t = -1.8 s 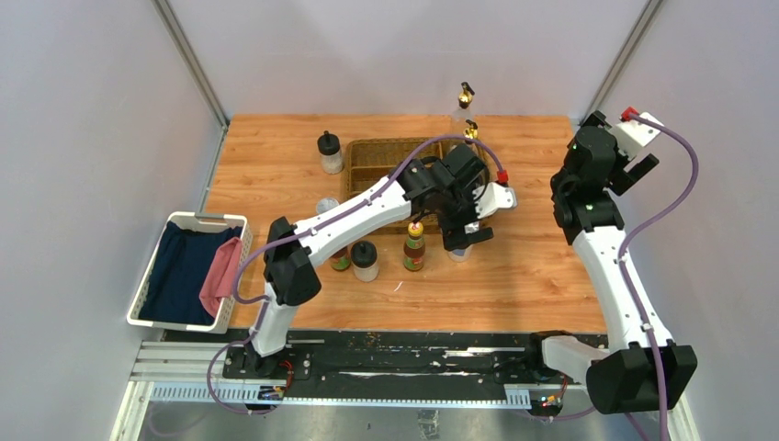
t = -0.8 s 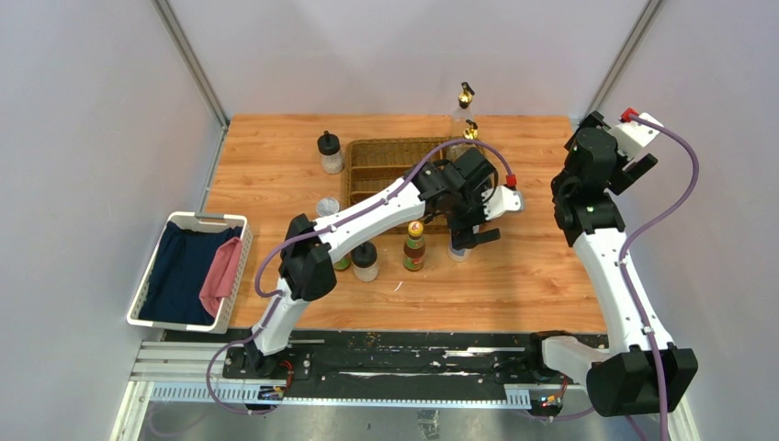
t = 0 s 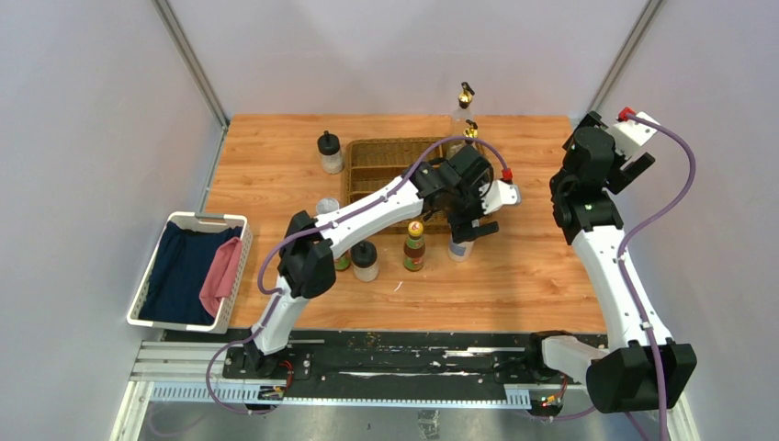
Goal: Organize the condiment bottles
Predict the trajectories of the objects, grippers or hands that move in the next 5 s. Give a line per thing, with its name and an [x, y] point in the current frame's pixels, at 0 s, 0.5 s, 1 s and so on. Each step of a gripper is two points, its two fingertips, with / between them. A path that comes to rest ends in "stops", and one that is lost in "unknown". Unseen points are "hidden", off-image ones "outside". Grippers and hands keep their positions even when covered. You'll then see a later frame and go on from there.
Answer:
spice jar with blue label: [460, 239] [460, 239] [459, 236] [456, 230] [452, 213] hidden hidden [425, 121] [422, 133] [422, 132] [416, 136]
robot's left gripper: [467, 208]/[473, 241] [466, 213]/[472, 241] [467, 218]/[471, 236] [460, 217]/[464, 235] [461, 197]/[468, 217] [448, 168]/[459, 187] [420, 130]/[438, 143] [412, 102]/[432, 109] [413, 115]/[431, 121] [412, 118]/[430, 124] [405, 121]/[423, 127]
robot's right gripper: [596, 135]/[630, 162] [596, 136]/[629, 162] [594, 136]/[627, 163] [596, 136]/[628, 162] [599, 134]/[631, 162] [596, 134]/[628, 161] [591, 134]/[623, 160] [584, 134]/[616, 158] [578, 130]/[611, 153] [573, 131]/[606, 153] [563, 131]/[596, 151]

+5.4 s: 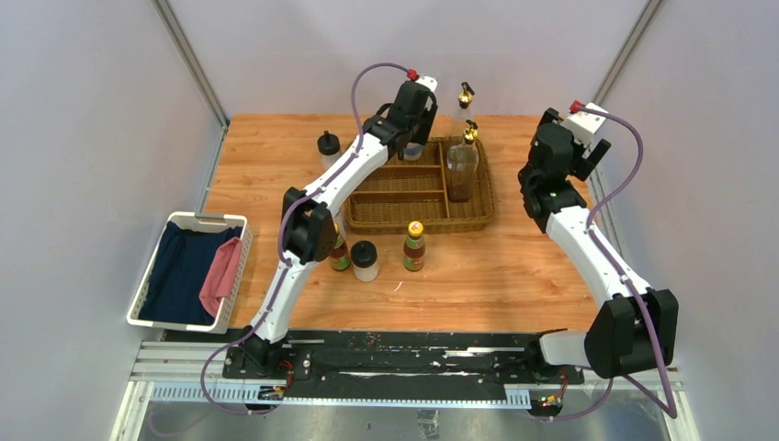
robot's left gripper: [404, 125]/[421, 131] [403, 128]/[420, 133] [402, 132]/[419, 137] [401, 129]/[422, 136] [401, 124]/[426, 132] [398, 120]/[426, 129] [383, 97]/[416, 104] [364, 97]/[401, 103] [343, 124]/[383, 128] [320, 149]/[361, 152] [317, 178]/[353, 183]
robot's right gripper: [560, 130]/[593, 150] [555, 132]/[587, 151] [551, 135]/[583, 153] [550, 137]/[582, 154] [548, 136]/[580, 154] [547, 137]/[580, 153] [549, 133]/[582, 149] [532, 129]/[569, 142] [516, 128]/[557, 137] [513, 136]/[554, 143] [498, 149]/[538, 150]

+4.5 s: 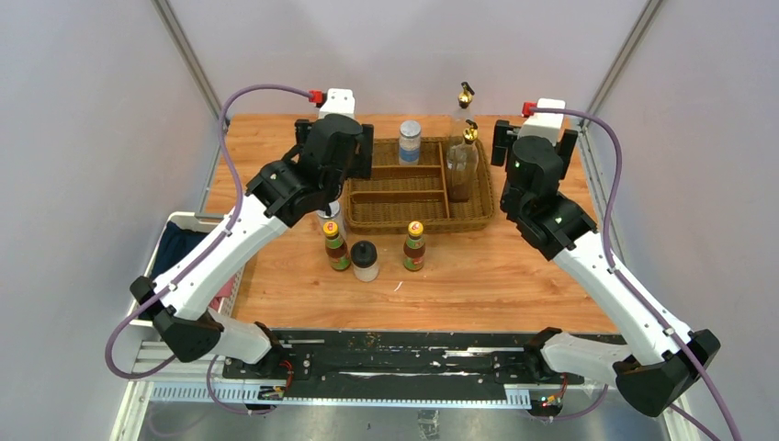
robot's left gripper: [320, 150]/[360, 153] [317, 179]/[353, 183] [316, 190]/[349, 190] [330, 198]/[364, 203] [367, 212]/[397, 229] [348, 202]/[381, 212] [312, 222]/[347, 221] [307, 242]/[340, 244] [312, 243]/[342, 245] [316, 242]/[346, 243] [322, 232]/[352, 233]
robot's right gripper: [513, 137]/[554, 143] [497, 149]/[537, 150] [484, 155]/[523, 154] [484, 155]/[523, 154] [486, 156]/[525, 154] [494, 152]/[533, 153] [493, 152]/[532, 152] [489, 153]/[529, 153] stops

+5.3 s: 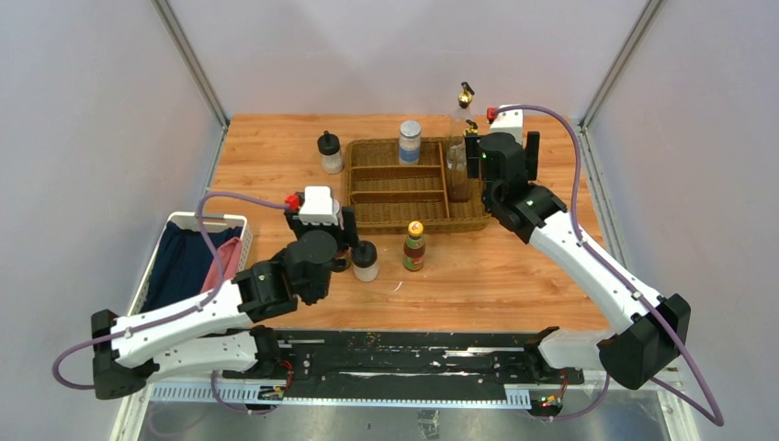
sauce bottle with yellow cap: [336, 246] [336, 246] [336, 246] [336, 246] [336, 246] [336, 246] [336, 246] [336, 246] [333, 245] [331, 240] [335, 227]
robot's left gripper: [316, 208]/[350, 209] [316, 196]/[341, 195] [319, 221]/[341, 220] [319, 231]/[341, 230] [319, 234]/[341, 233] [321, 234]/[342, 234] [323, 233]/[339, 233] [327, 231]/[337, 231] [324, 231]/[334, 231] [320, 225]/[330, 225] [323, 208]/[333, 208]

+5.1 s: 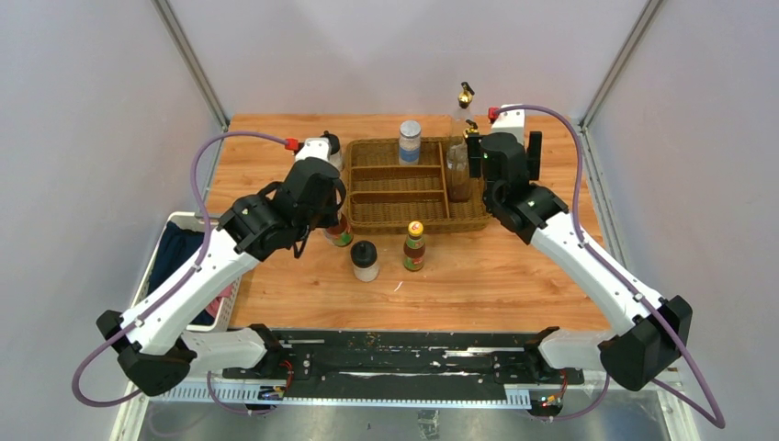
sauce bottle with yellow cap: [336, 223] [346, 213] [367, 192] [394, 172] [407, 166] [411, 155] [416, 161] [414, 162] stops
robot's left gripper: [323, 205]/[334, 206] [336, 194]/[347, 195] [360, 171]/[371, 172] [395, 149]/[405, 151] [406, 148]/[416, 150] [408, 134]/[417, 135] [413, 141]/[422, 143] [411, 141]/[420, 143] [409, 145]/[418, 147] stops
robot's right gripper: [487, 153]/[526, 153] [492, 152]/[531, 152] [507, 141]/[547, 144] [539, 131]/[578, 140] [538, 134]/[575, 142] [540, 119]/[578, 128] [537, 122]/[574, 130] stops

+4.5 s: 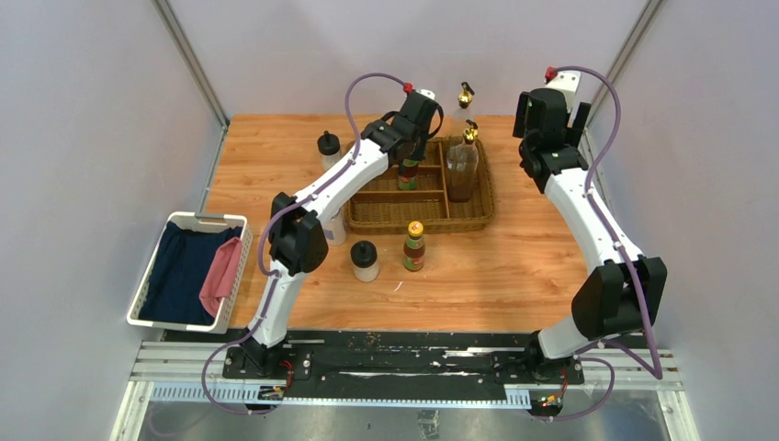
robot's left gripper: [407, 148]/[415, 150] [407, 148]/[416, 149] [404, 143]/[425, 147] [384, 131]/[417, 137] [364, 127]/[403, 130] [356, 141]/[395, 140] [367, 137]/[405, 136] [366, 126]/[404, 123] [353, 53]/[397, 46] [351, 30]/[399, 26] [357, 39]/[404, 37]
robot's right gripper: [535, 121]/[571, 129] [534, 121]/[571, 129] [534, 122]/[570, 130] [533, 122]/[570, 129] [532, 114]/[571, 122] [511, 120]/[551, 124] [474, 158]/[513, 154] [443, 203]/[478, 190] [423, 227]/[453, 210] [403, 247]/[430, 226] [398, 241]/[424, 222]

